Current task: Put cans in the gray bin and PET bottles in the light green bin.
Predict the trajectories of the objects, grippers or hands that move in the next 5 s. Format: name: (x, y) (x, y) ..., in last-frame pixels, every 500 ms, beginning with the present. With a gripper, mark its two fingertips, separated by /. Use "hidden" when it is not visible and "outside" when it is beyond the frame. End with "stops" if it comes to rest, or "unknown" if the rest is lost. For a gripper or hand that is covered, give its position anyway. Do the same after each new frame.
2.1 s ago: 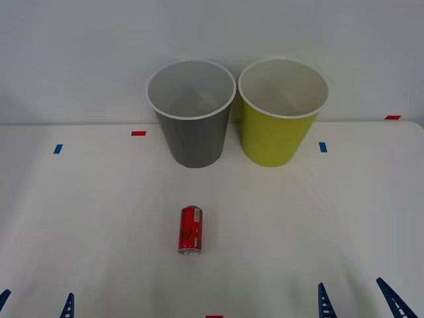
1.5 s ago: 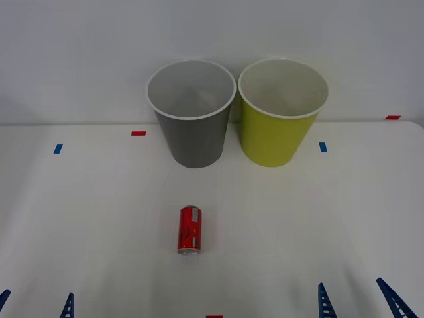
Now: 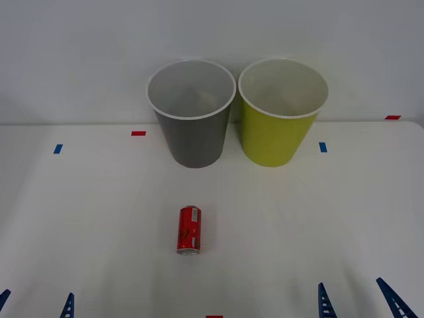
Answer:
robot's left gripper: (69, 297)/(11, 293) (74, 293)/(19, 285) (98, 268)/(51, 252) (113, 251)/(71, 232) (115, 240)/(74, 220) (118, 235)/(77, 216) (138, 224)/(96, 211) (151, 227)/(109, 213) (164, 222)/(123, 210) (179, 223)/(136, 219) (190, 215)/(148, 212)

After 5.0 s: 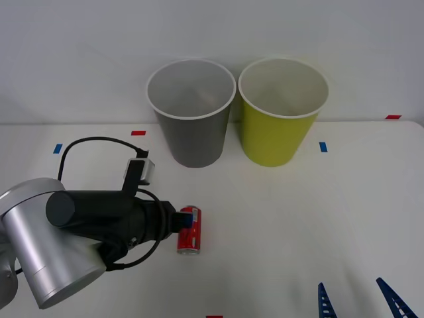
robot's left gripper: (190, 215)/(148, 212) (197, 217)/(155, 217) (201, 220)/(160, 221) (206, 217)/(167, 219) (202, 221)/(163, 225) (203, 222)/(165, 226) (205, 223)/(165, 223) (211, 220)/(172, 220) (214, 224)/(174, 222) (215, 224)/(176, 222) (217, 226)/(179, 224)

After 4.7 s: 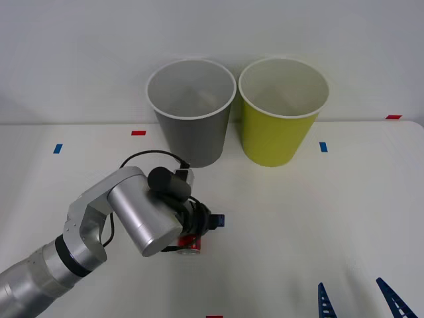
red soda can: (189, 230) (189, 230) (189, 230) (189, 230) (179, 226) (144, 213) (114, 178) (88, 138) (61, 98) (82, 63) (111, 28)
robot's left gripper: (216, 224)/(178, 222) (217, 227)/(179, 225) (202, 226)/(192, 225) (197, 225)/(195, 225) (187, 219)/(185, 219) (156, 204)/(154, 204) (118, 175)/(116, 175) (86, 128)/(84, 127) (76, 85)/(74, 84) (88, 38)/(85, 37) (122, 9)/(120, 9)

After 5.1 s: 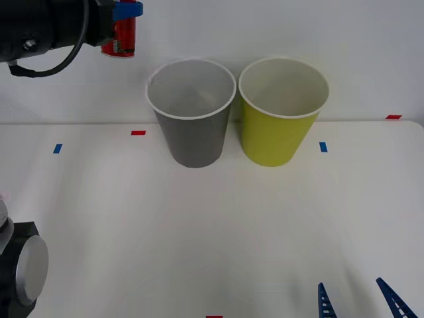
red soda can: (119, 19) (148, 23) (178, 27) (191, 37) (191, 40) hidden hidden hidden hidden hidden hidden
robot's left gripper: (133, 5)/(131, 4) (157, 1)/(155, 0) (187, 14)/(185, 13) (206, 25)/(204, 24) (201, 32)/(199, 31) (210, 33)/(184, 25) (216, 35)/(175, 22) (213, 41)/(170, 27) (168, 58)/(119, 40) (137, 98)/(86, 81) (119, 120)/(66, 106)

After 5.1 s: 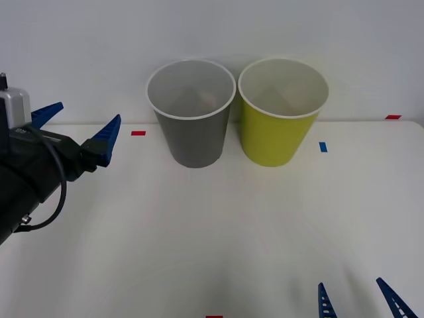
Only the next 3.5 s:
robot's left gripper: (117, 118)/(64, 105) (103, 154)/(50, 145) (99, 201)/(44, 195) (100, 232)/(47, 224) (93, 263)/(36, 255) (86, 283)/(25, 279) (87, 293)/(28, 291) (89, 295)/(30, 293)

